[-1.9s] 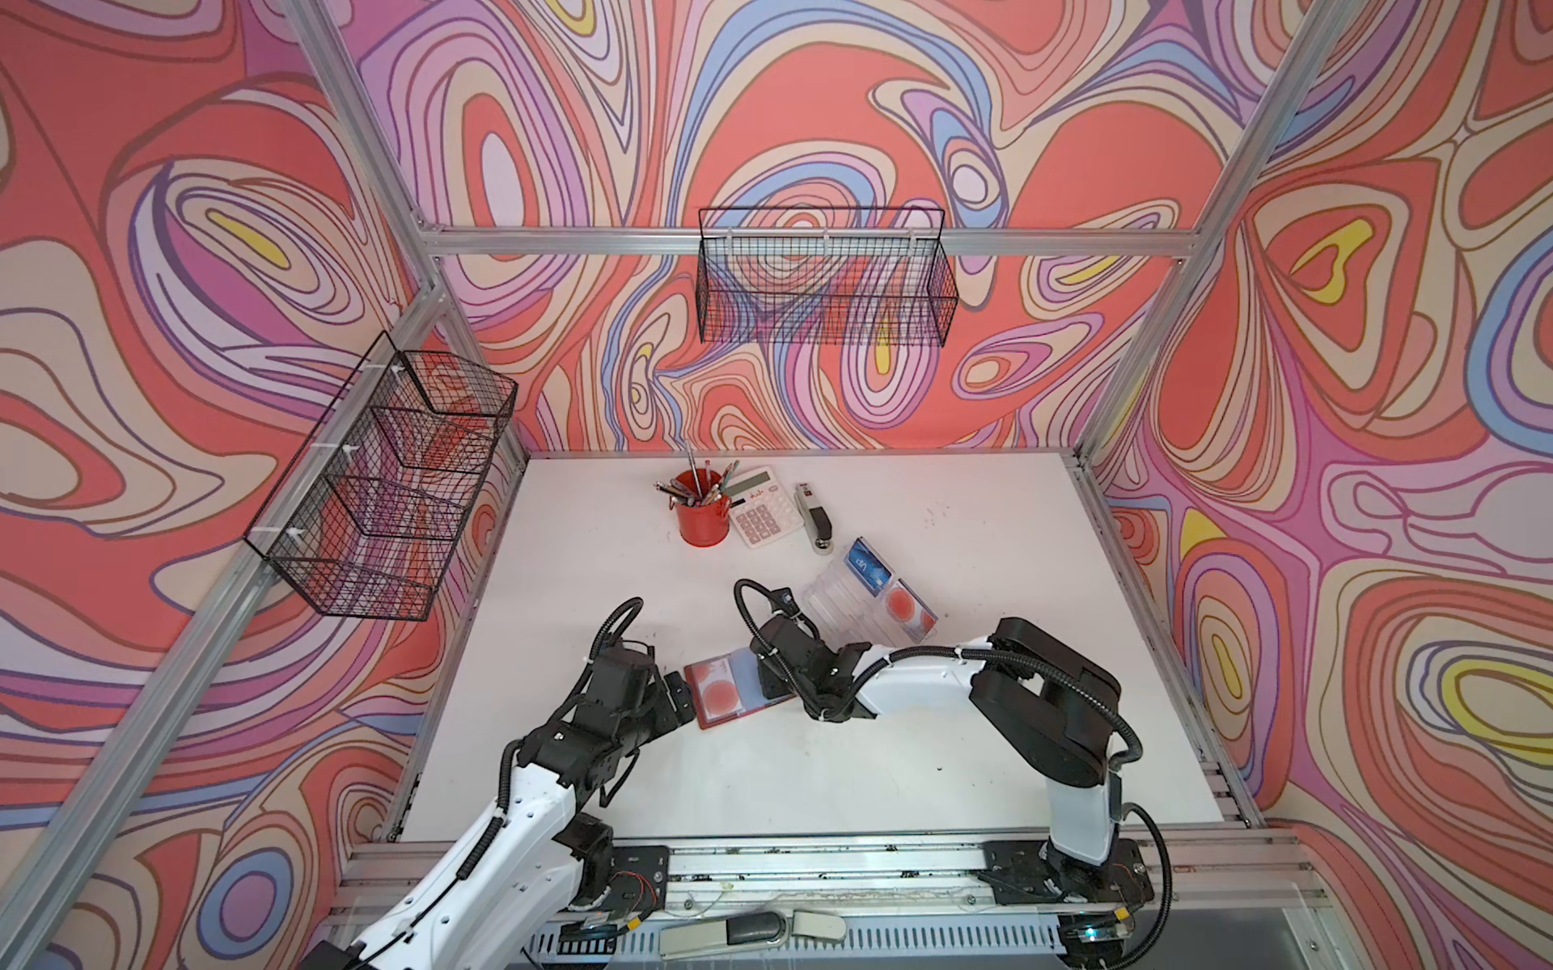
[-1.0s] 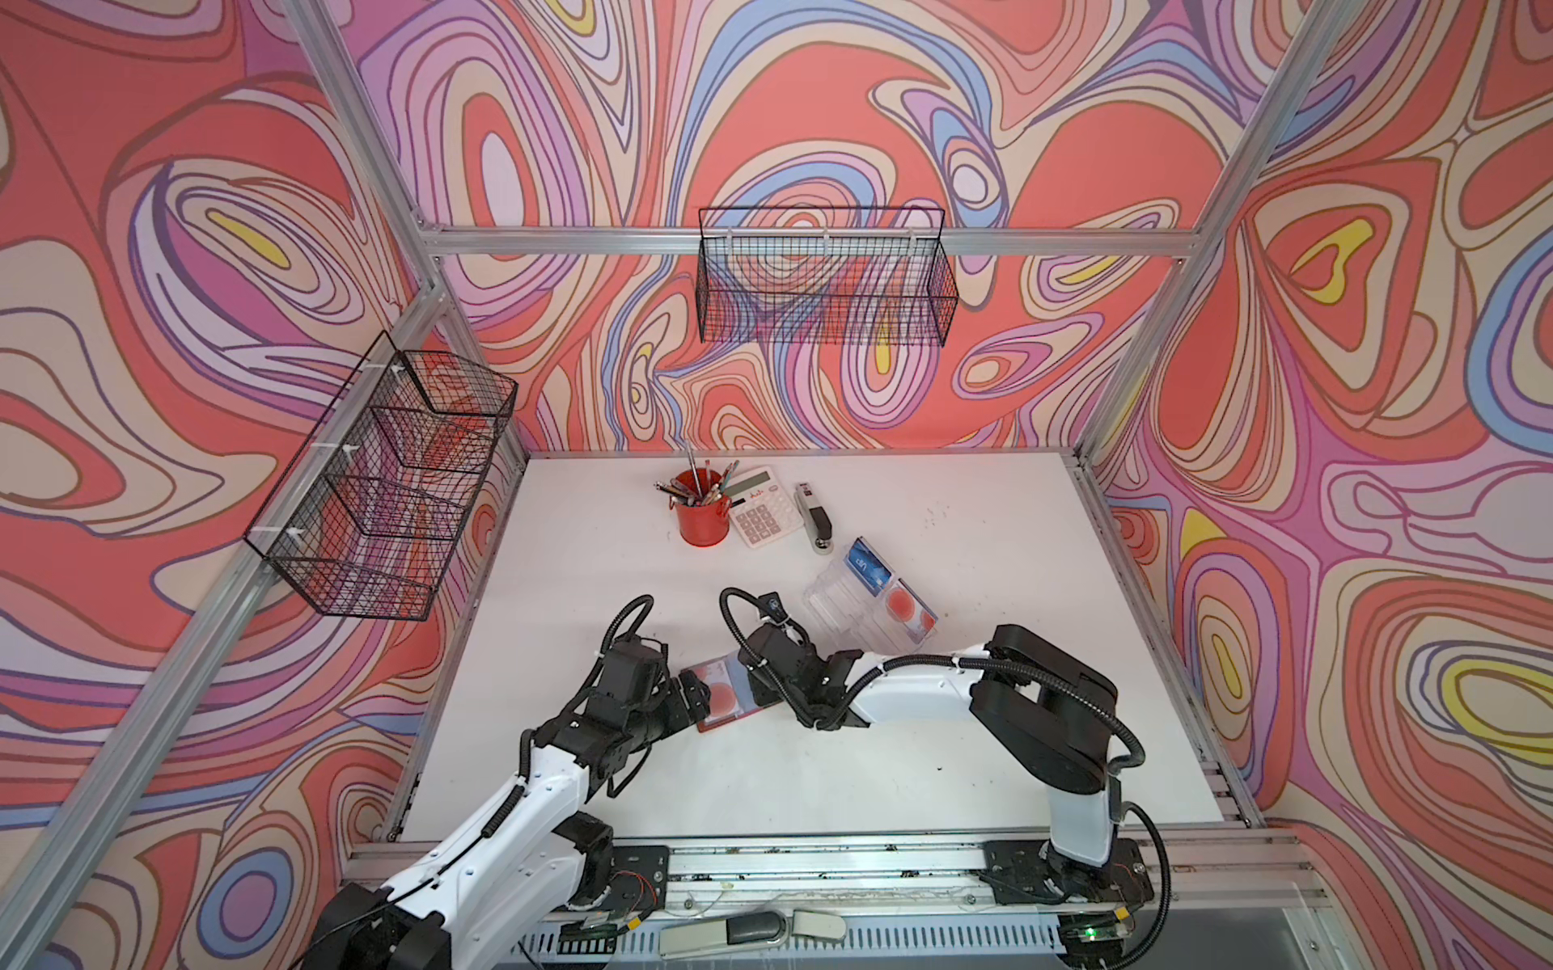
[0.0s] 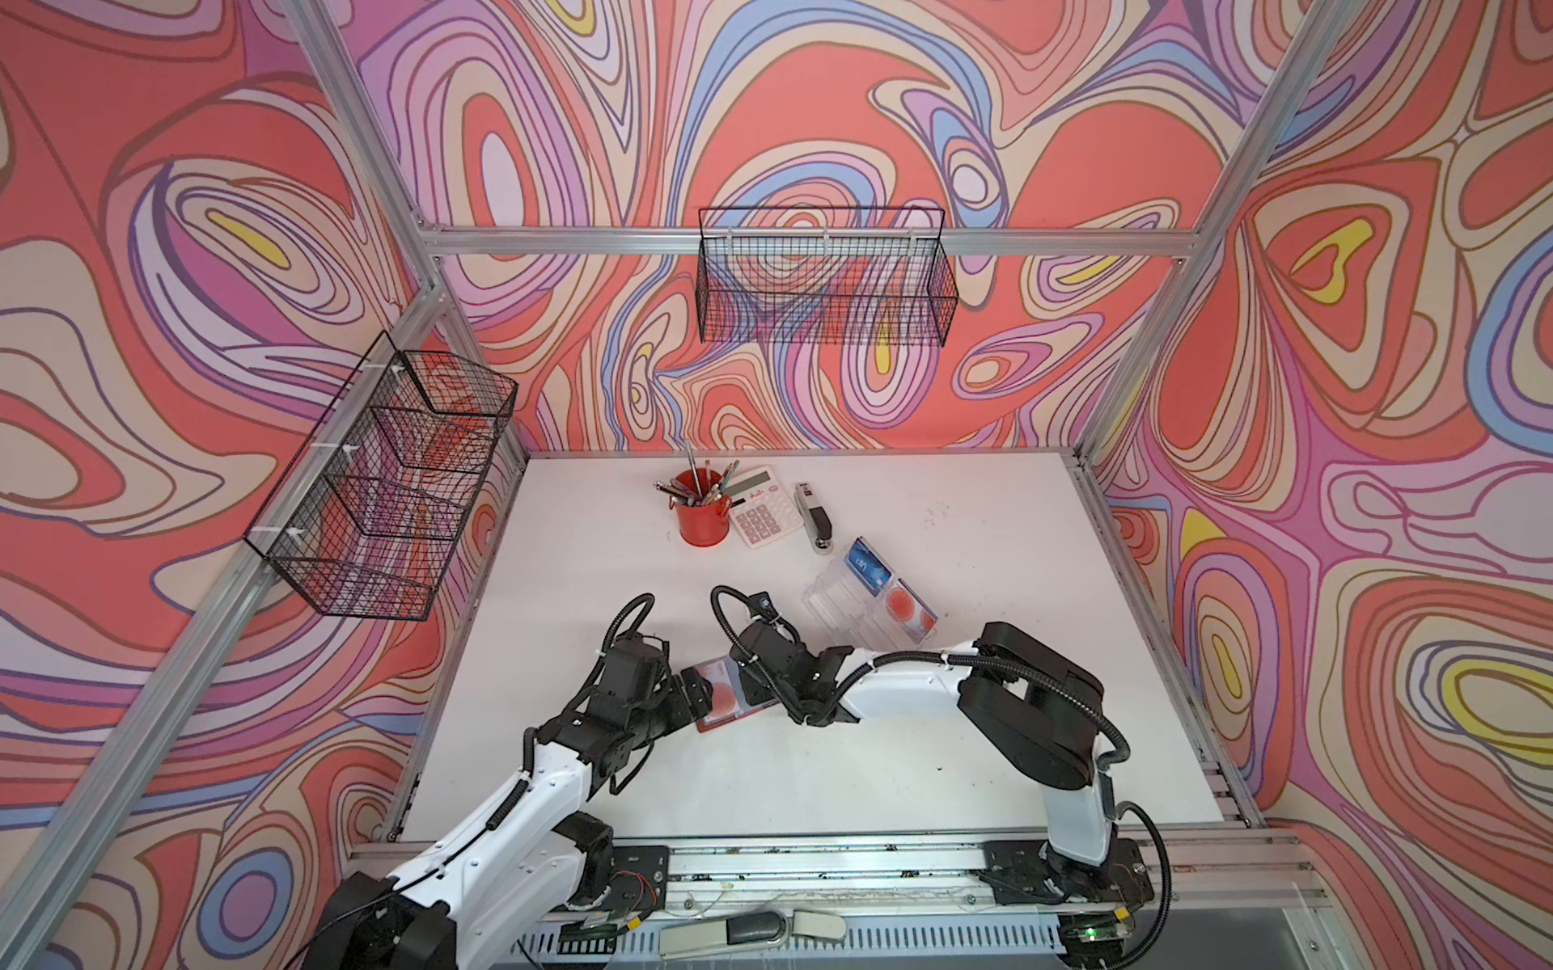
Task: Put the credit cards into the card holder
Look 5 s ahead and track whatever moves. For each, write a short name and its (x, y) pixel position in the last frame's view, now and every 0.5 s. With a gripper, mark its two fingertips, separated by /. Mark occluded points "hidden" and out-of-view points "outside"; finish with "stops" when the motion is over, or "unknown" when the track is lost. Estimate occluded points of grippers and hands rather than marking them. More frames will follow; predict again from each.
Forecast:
robot's left gripper: (665, 710)/(710, 687) (670, 711)/(712, 689) (681, 704)/(710, 689) (684, 701)/(699, 693) (684, 700)/(698, 693) (681, 699)/(694, 691) (648, 701)/(668, 689) (633, 716)/(668, 696) (612, 709)/(668, 681) stops
robot's right gripper: (746, 664)/(765, 658) (730, 669)/(750, 662) (716, 677)/(735, 671) (712, 690)/(729, 684) (710, 700)/(725, 694) (700, 704)/(713, 698) (693, 700)/(706, 695) (693, 693)/(712, 683) (770, 581)/(806, 567) (893, 534)/(944, 536) (903, 558)/(937, 559)

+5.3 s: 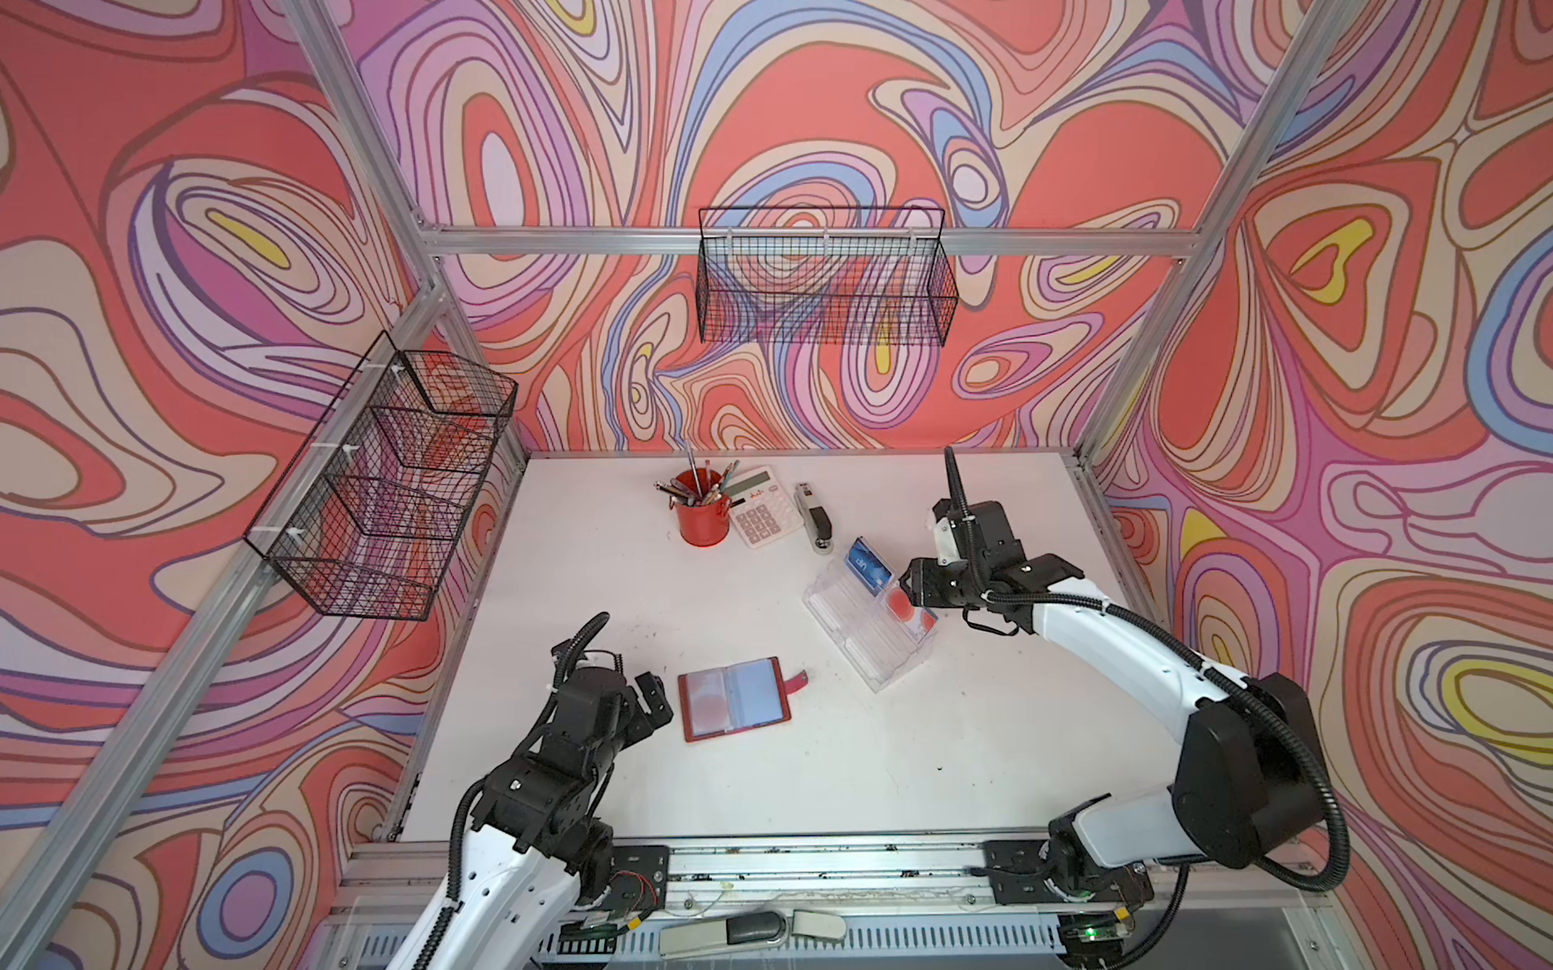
blue card: (866, 567) (877, 561) (888, 555) (900, 552) stops
robot's right gripper: (902, 582)/(931, 583) (895, 598)/(921, 598) (909, 591)/(921, 592) (920, 587)/(938, 590) (919, 584)/(932, 586) (911, 594)/(924, 596) (912, 591)/(925, 593) (916, 584)/(928, 585) (927, 581)/(930, 581) (952, 568)/(952, 568) (964, 530)/(964, 530)

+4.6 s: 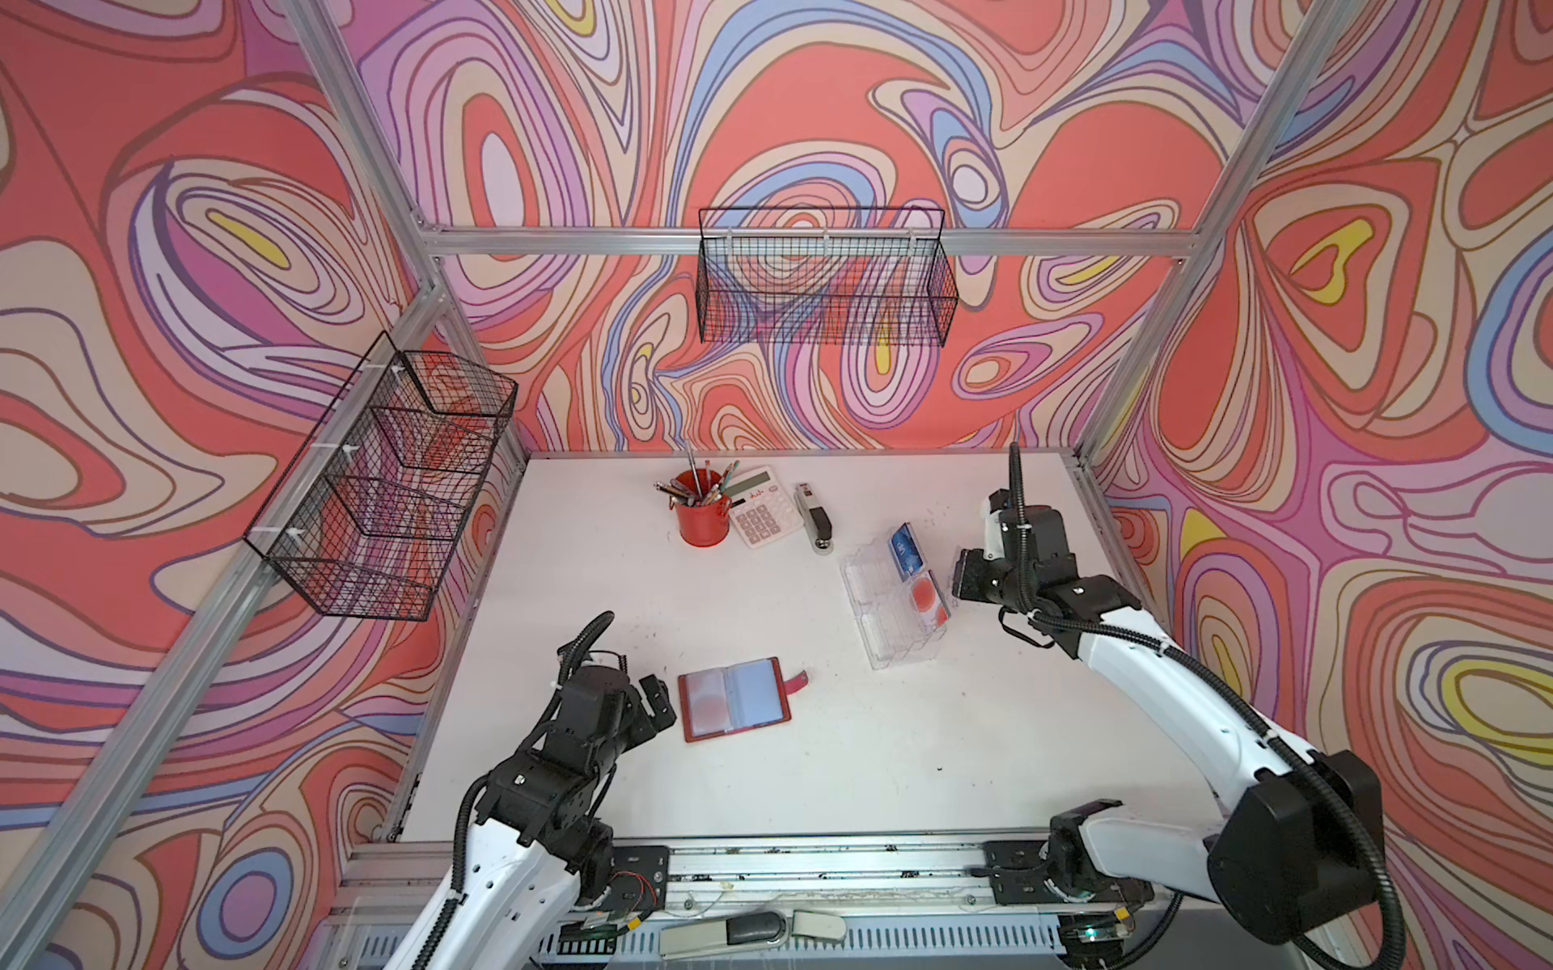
pale patterned card: (949, 580) (912, 566) (844, 612) (773, 663) (735, 686) (733, 688) stops
robot's left gripper: (607, 715)/(664, 686) (625, 712)/(678, 684) (646, 720)/(696, 693) (655, 717)/(703, 689) stops
robot's right gripper: (959, 566)/(959, 566) (933, 541)/(933, 541) (794, 603)/(794, 603) (758, 653)/(758, 653) (731, 672)/(731, 672) (737, 672)/(737, 672) (742, 670)/(742, 670) (737, 674)/(737, 674) (735, 683)/(735, 683) stops

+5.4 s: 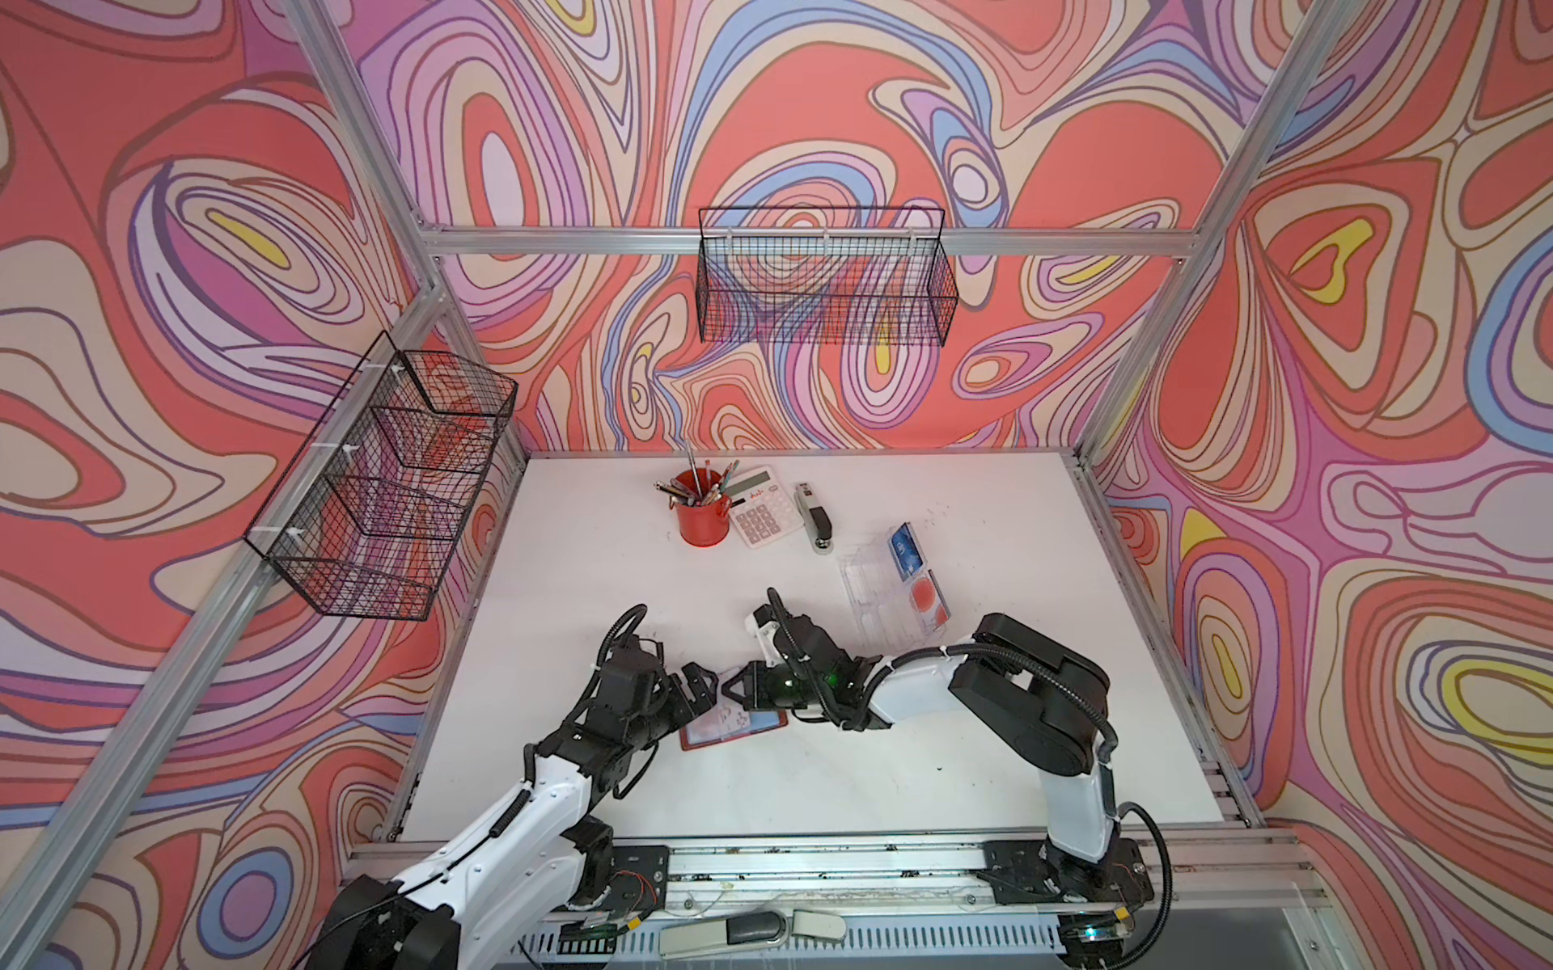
red card holder: (730, 708) (730, 714) (730, 715) (731, 715) (746, 713) (759, 709) stops
white card with red circle: (706, 713) (704, 718) (704, 720) (705, 720) (721, 715) (733, 707) stops
pale patterned card: (723, 701) (721, 704) (721, 706) (722, 705) (736, 701) (752, 697) (755, 706) (761, 714) (766, 715) (764, 708) (762, 701)
robot's left gripper: (672, 706)/(716, 678) (671, 706)/(715, 678) (671, 707)/(714, 679) (676, 702)/(717, 675) (698, 694)/(739, 669) (696, 713)/(737, 686) (697, 717)/(738, 691) stops
robot's right gripper: (723, 690)/(723, 690) (721, 693)/(721, 693) (719, 698)/(719, 698) (718, 698)/(718, 698) (730, 691)/(730, 691) (744, 681)/(750, 682) (756, 692)/(766, 693) (761, 700)/(768, 702) (771, 701)/(771, 701) (769, 688)/(769, 688) (768, 681)/(768, 681)

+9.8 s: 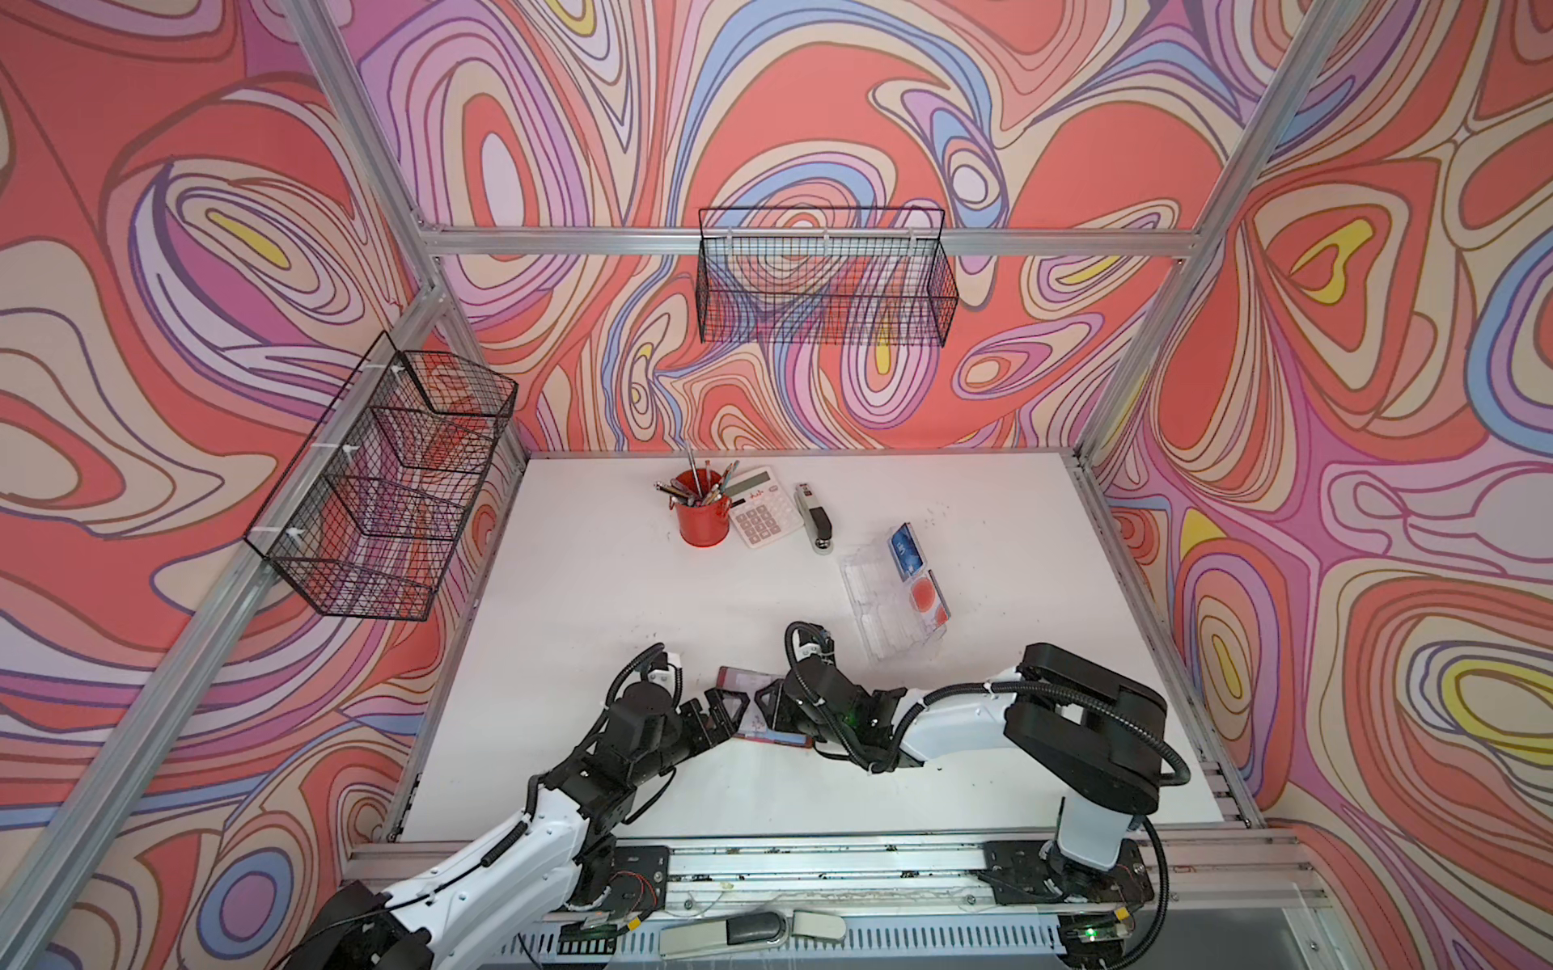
red card holder: (769, 708) (762, 707) (755, 706) (754, 706) (752, 706) (752, 706) (751, 707) (747, 709) stops
pale patterned card: (742, 703) (736, 706) (730, 708) (730, 708) (728, 708) (728, 708) (727, 709) (723, 711) stops
robot's left gripper: (710, 721)/(747, 701) (710, 721)/(748, 702) (701, 727)/(743, 707) (653, 691)/(709, 673) (658, 719)/(714, 704) (676, 720)/(726, 701) (679, 720)/(728, 701) (682, 719)/(731, 700) (684, 718)/(733, 699) (695, 719)/(723, 708) (710, 711)/(729, 706)
robot's right gripper: (756, 697)/(769, 698) (743, 698)/(755, 700) (735, 700)/(748, 701) (762, 671)/(777, 671) (774, 696)/(790, 695) (781, 701)/(795, 699) (776, 703)/(790, 701) (756, 708)/(769, 706) (738, 714)/(751, 712) stops

